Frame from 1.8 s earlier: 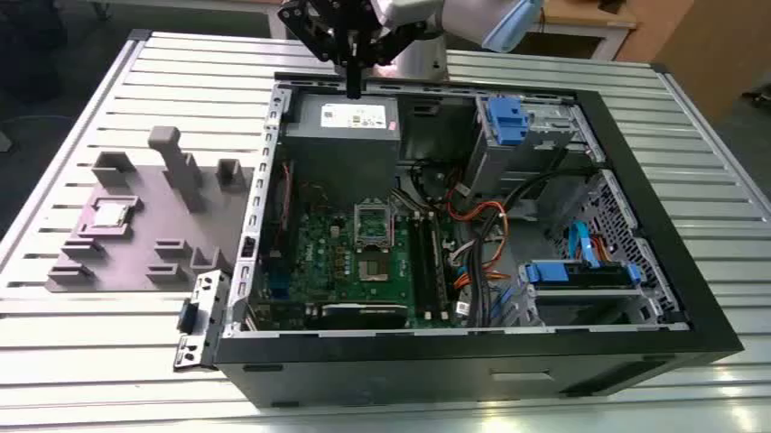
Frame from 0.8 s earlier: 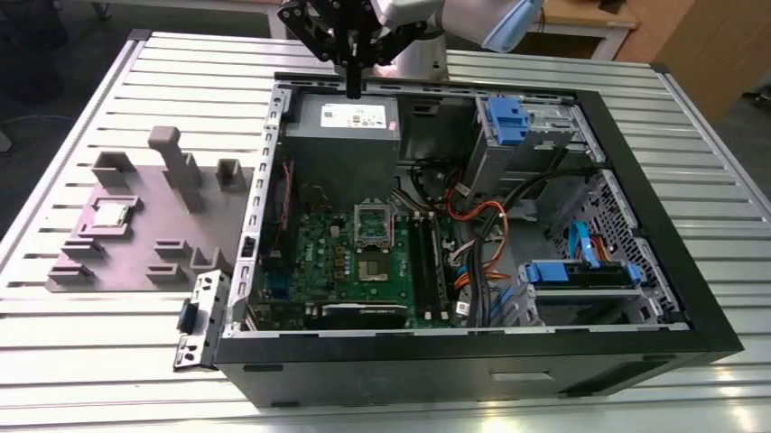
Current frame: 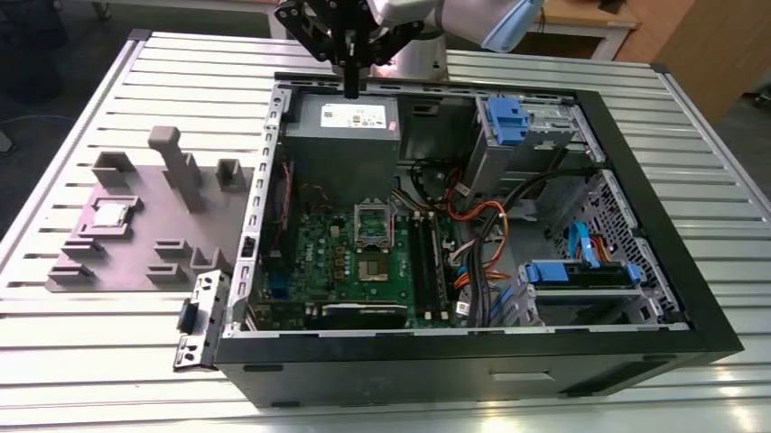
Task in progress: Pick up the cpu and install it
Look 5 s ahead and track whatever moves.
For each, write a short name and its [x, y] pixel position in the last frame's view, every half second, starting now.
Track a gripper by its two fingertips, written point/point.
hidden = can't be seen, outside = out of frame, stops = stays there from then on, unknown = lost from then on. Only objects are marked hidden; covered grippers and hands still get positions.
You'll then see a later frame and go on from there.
gripper: [355, 97]/[354, 97] [354, 97]/[354, 97] [350, 97]/[350, 97] [347, 97]/[347, 97] [345, 97]/[345, 97] [344, 97]/[344, 97] [343, 97]/[343, 97] [341, 97]/[341, 97] stops

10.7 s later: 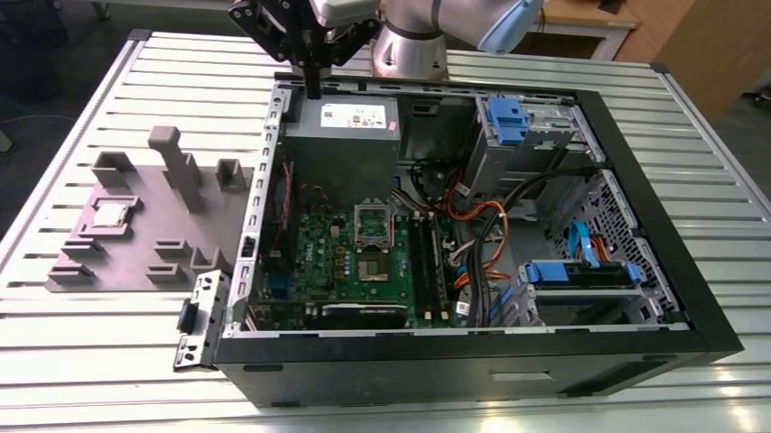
gripper: [319, 99]/[318, 99] [318, 99]/[317, 99] [317, 99]/[316, 99] [316, 99]/[315, 99] [313, 99]/[312, 99] [310, 99]/[309, 99] [309, 99]/[309, 99] stops

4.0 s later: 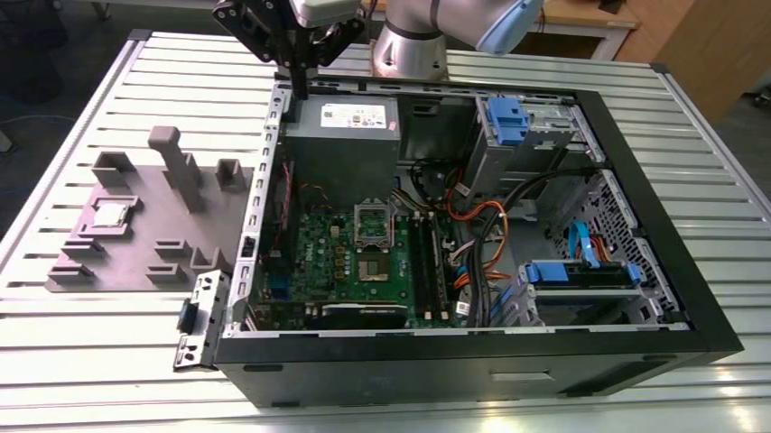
gripper: [306, 99]/[306, 99] [306, 99]/[305, 99] [303, 99]/[303, 99] [298, 99]/[297, 99] [292, 99]/[292, 99] [287, 99]/[287, 99] [284, 99]/[283, 99] [280, 99]/[280, 99] stops

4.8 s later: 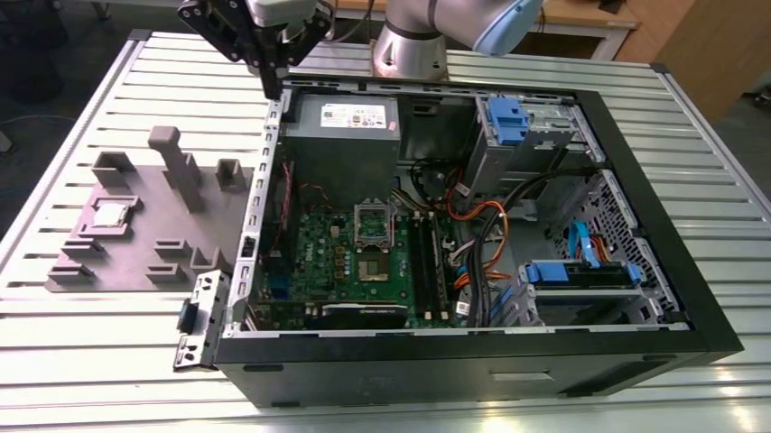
gripper: [278, 99]/[278, 99] [273, 99]/[273, 99] [272, 99]/[272, 99] [272, 99]/[272, 99] [270, 99]/[269, 99] [264, 99]/[264, 99] [263, 99]/[262, 99] stops

